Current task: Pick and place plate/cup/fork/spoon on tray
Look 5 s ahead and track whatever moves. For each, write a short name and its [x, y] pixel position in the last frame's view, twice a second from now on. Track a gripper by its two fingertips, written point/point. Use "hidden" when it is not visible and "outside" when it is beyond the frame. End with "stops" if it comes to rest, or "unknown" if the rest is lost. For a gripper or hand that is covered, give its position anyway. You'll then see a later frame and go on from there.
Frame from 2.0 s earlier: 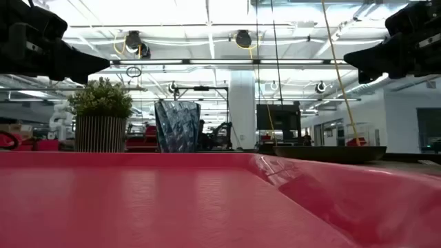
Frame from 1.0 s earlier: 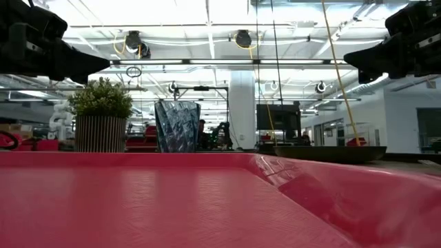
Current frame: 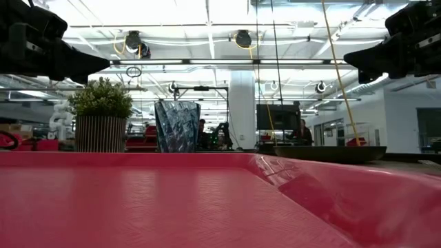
robot's left gripper: [111, 71]/[110, 71] [111, 71]/[110, 70] [111, 53]/[110, 52] outside outside outside [181, 14]/[177, 9] [175, 76]/[166, 76] [178, 102]/[167, 106] [172, 112]/[161, 115] [167, 115]/[165, 116]
robot's right gripper: [348, 63]/[348, 63] [348, 63]/[348, 63] [348, 63]/[348, 63] [348, 62]/[348, 62] [348, 39]/[348, 39] [348, 38]/[348, 38] [348, 38]/[348, 38] [347, 39]/[347, 39] [347, 41]/[347, 41] [347, 45]/[347, 45] [347, 45]/[347, 45]

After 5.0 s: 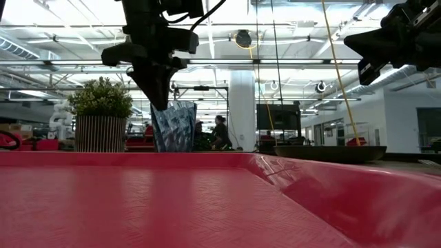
blue textured cup: [174, 129] [166, 122] [130, 90] [65, 80] [8, 70] [4, 73] [3, 88] hidden hidden hidden [3, 116]
robot's left gripper: [167, 115]/[165, 116] [159, 107]/[159, 107] [119, 76]/[118, 76] [30, 62]/[30, 62] outside outside outside outside outside outside outside

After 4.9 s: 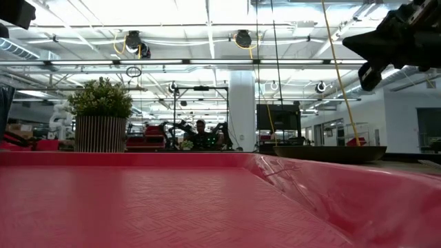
dark round plate: [330, 154] [330, 154] [330, 154] [330, 154] [330, 154] [330, 154] [330, 154] [328, 147] [323, 134] [309, 103] [275, 50]
robot's left gripper: outside outside outside [1, 68]/outside [104, 20]/[97, 20] [145, 26]/[147, 26] [165, 20]/[167, 14] [166, 21]/[168, 16] [169, 34]/[171, 31] [170, 29]/[170, 25] outside
robot's right gripper: [345, 46]/[345, 46] [353, 55]/[353, 55] [351, 55]/[350, 57] [341, 35]/[334, 49] [307, 71]/[306, 78] [304, 121]/[304, 115] [316, 148]/[319, 140] [323, 153]/[324, 150] [305, 132]/[305, 132] [279, 69]/[279, 69] outside

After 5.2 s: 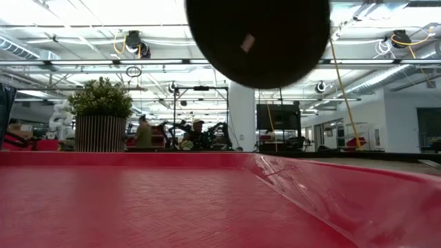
dark round plate: [258, 28] [168, 42] [103, 54] [78, 76] [64, 101] [57, 119] [55, 136] [55, 156] [55, 156] [55, 156] [50, 156]
robot's right gripper: outside outside outside outside outside outside outside [25, 1]/[44, 13] [166, 124]/[166, 118] [165, 160]/[166, 157] [170, 126]/[170, 126]

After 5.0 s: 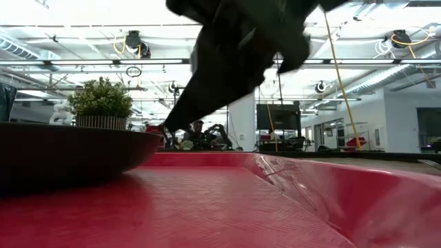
fork with peach handle: [433, 163] [433, 163] [433, 163] [433, 163] [433, 163] [433, 163] [430, 160] [417, 144] [345, 57] [228, 13] [194, 52]
robot's right gripper: [170, 126]/[170, 126] [264, 68]/[266, 71] [346, 68]/[351, 72] outside outside outside outside outside [281, 28]/[284, 32] [215, 31]/[217, 35] [185, 46]/[187, 49]

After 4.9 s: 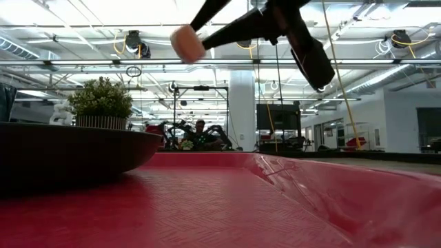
fork with peach handle: [189, 43] [213, 85] [219, 92] [225, 100] [197, 146] [196, 164] [205, 171] [216, 178] [211, 181] [205, 181] [205, 181]
robot's right gripper: [188, 42]/[190, 45] [198, 77]/[201, 80] [206, 86]/[208, 89] [210, 88]/[213, 91] [190, 124]/[193, 128] [189, 133]/[193, 136] [193, 137]/[197, 141] [191, 147]/[195, 151] [189, 145]/[202, 157] [150, 35]/[166, 60] [175, 78]/[183, 92]

